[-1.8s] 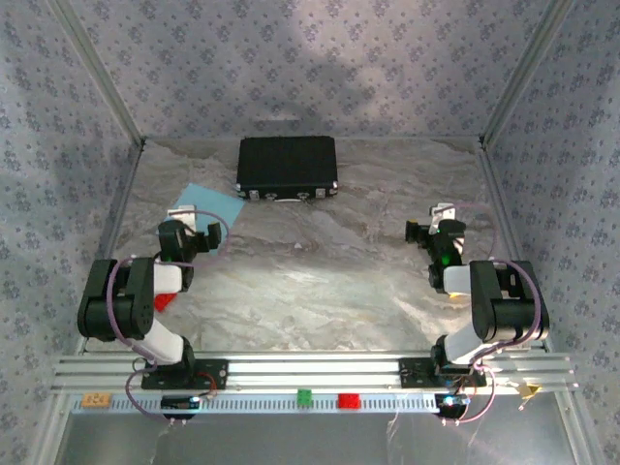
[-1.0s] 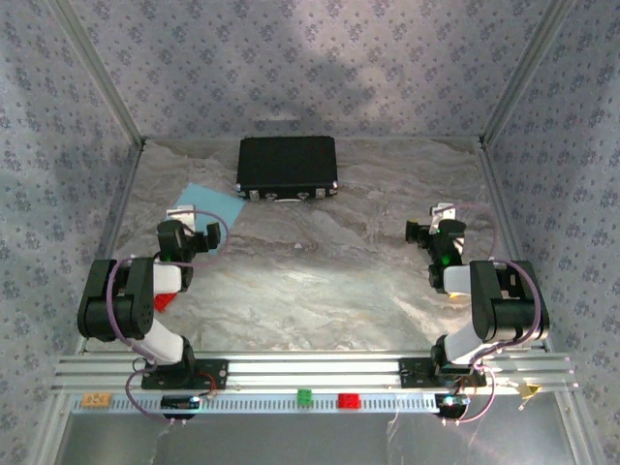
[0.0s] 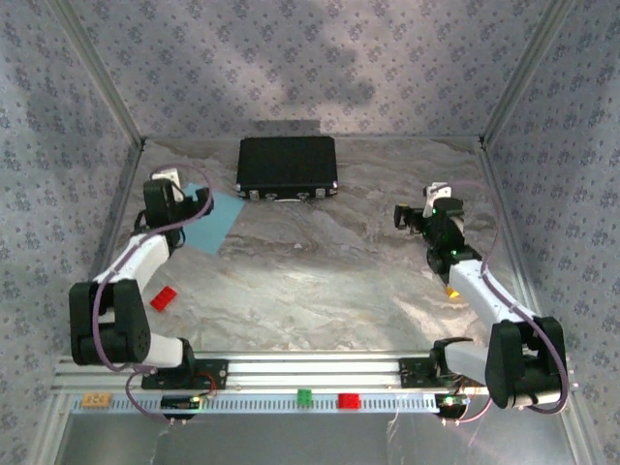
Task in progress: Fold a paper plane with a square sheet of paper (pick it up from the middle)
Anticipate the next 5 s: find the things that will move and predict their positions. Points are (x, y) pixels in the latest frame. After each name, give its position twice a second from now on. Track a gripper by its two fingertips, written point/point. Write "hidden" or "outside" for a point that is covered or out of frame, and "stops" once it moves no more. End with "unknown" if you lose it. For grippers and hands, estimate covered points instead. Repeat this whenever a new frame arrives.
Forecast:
light blue paper sheet: (202, 218) (203, 218) (203, 219) (224, 238) (236, 250) (238, 250) (246, 253) (260, 259) (274, 265) (278, 270) (280, 272)
robot's left gripper: (172, 203)/(204, 195) (198, 217)/(221, 204) (208, 229)/(227, 211) (247, 263)/(272, 247) (225, 242)/(256, 234) (229, 254)/(258, 245) (252, 264)/(276, 250) (269, 261)/(297, 250) (264, 266)/(293, 264) (269, 275)/(296, 266) (268, 269)/(297, 262)
robot's right gripper: (404, 206)/(438, 207) (388, 217)/(416, 228) (377, 222)/(404, 234) (369, 229)/(399, 239) (358, 232)/(387, 237) (347, 237)/(376, 243) (352, 236)/(380, 245) (357, 240)/(383, 252) stops

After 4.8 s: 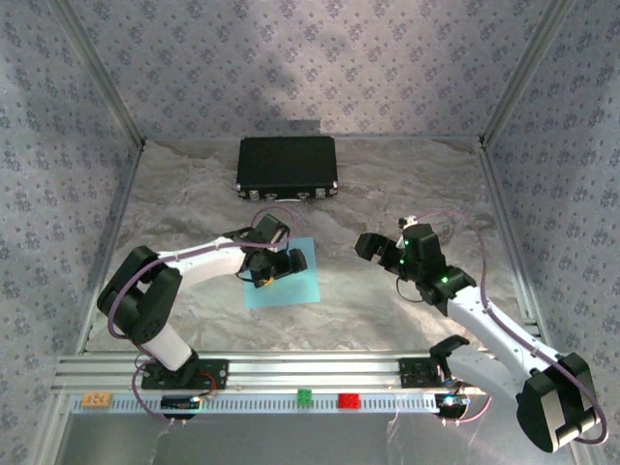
light blue paper sheet: (280, 272) (280, 272) (280, 272) (280, 272) (280, 272) (280, 272) (282, 272) (288, 271) (303, 269) (321, 266) (335, 265)
robot's left gripper: (273, 279)/(300, 268) (263, 261)/(294, 259) (260, 269)/(292, 268) (262, 272)/(295, 269) (262, 273)/(295, 271) (263, 274)/(295, 271) (265, 273)/(295, 271) (275, 272)/(292, 271) (297, 259)/(310, 258) (320, 261)/(329, 257) (327, 269)/(335, 264)
robot's right gripper: (360, 242)/(385, 253) (359, 242)/(384, 253) (346, 246)/(373, 255) (346, 248)/(373, 257) (347, 249)/(374, 258) (348, 249)/(375, 258) (347, 248)/(375, 258) (351, 244)/(379, 254) (364, 240)/(391, 254) (375, 236)/(400, 251) (370, 240)/(391, 254)

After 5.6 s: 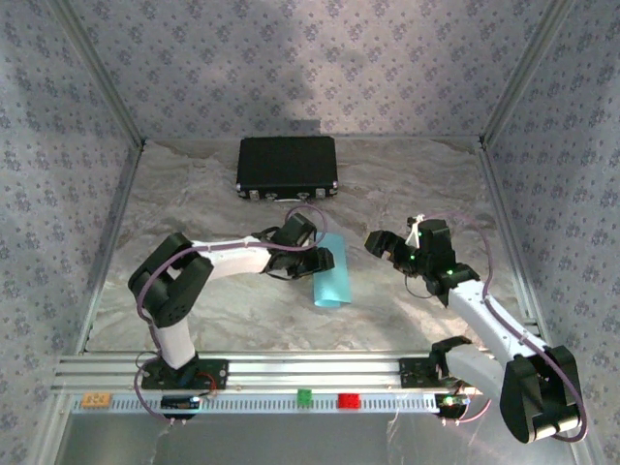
robot's left gripper: (313, 271)/(330, 266) (306, 271)/(321, 268) stops
robot's right gripper: (368, 241)/(388, 254) (365, 242)/(387, 255) (365, 243)/(387, 256) (365, 243)/(387, 256) (365, 243)/(387, 256) (365, 244)/(387, 257) (363, 245)/(385, 259) (360, 248)/(382, 261) (357, 260)/(365, 265) (341, 266)/(341, 266) (330, 269)/(330, 269)

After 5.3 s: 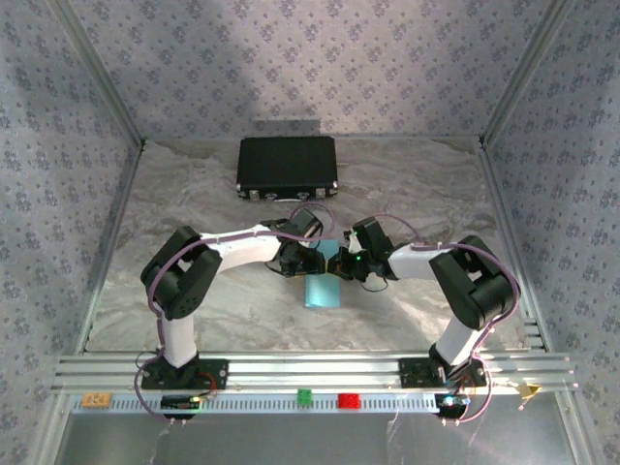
robot's left gripper: (303, 274)/(319, 273) (303, 274)/(319, 272) (311, 263)/(317, 262) (328, 260)/(328, 260) (324, 270)/(324, 270) (321, 273)/(321, 273) (318, 265)/(318, 265) (319, 260)/(319, 259) (317, 257)/(317, 257) (315, 251)/(315, 251) (315, 249)/(315, 249)

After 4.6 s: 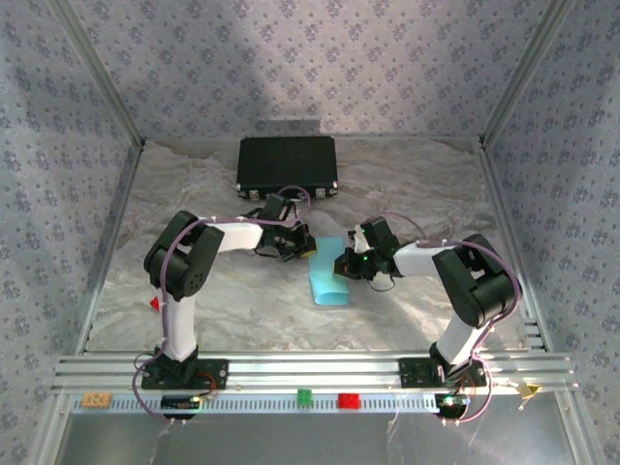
robot's left gripper: (315, 250)/(315, 250) (316, 247)/(316, 247) (318, 245)/(318, 244) (314, 240)/(314, 240) (301, 235)/(301, 235) (325, 264)/(325, 264) (318, 284)/(318, 284) (315, 283)/(315, 283) (321, 286)/(321, 286) (316, 293)/(316, 293) (323, 292)/(323, 292)

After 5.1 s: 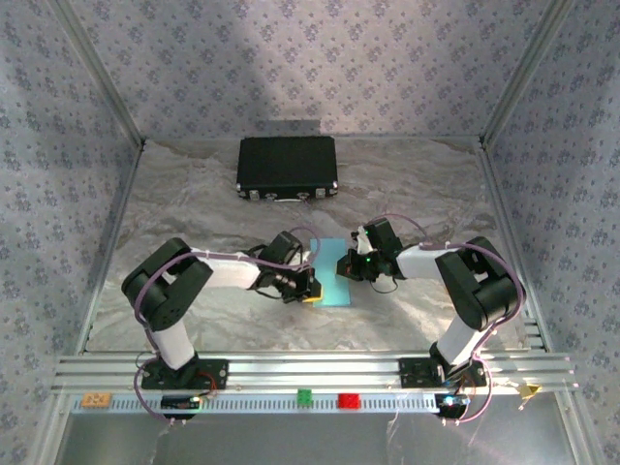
robot's left gripper: (321, 297)/(321, 297) (317, 307)/(317, 307) (308, 300)/(308, 300) (314, 267)/(314, 267) (323, 269)/(323, 269) (320, 280)/(320, 280) (321, 265)/(321, 265) (318, 253)/(318, 253) (322, 246)/(322, 246) stops
robot's right gripper: (337, 272)/(337, 272) (337, 272)/(337, 272) (337, 273)/(338, 273) (340, 264)/(340, 264) (352, 282)/(353, 282) (353, 282)/(353, 282) (352, 281)/(356, 282) (349, 280)/(356, 283) (346, 287)/(355, 292) (344, 291)/(355, 297) (342, 293)/(353, 299)

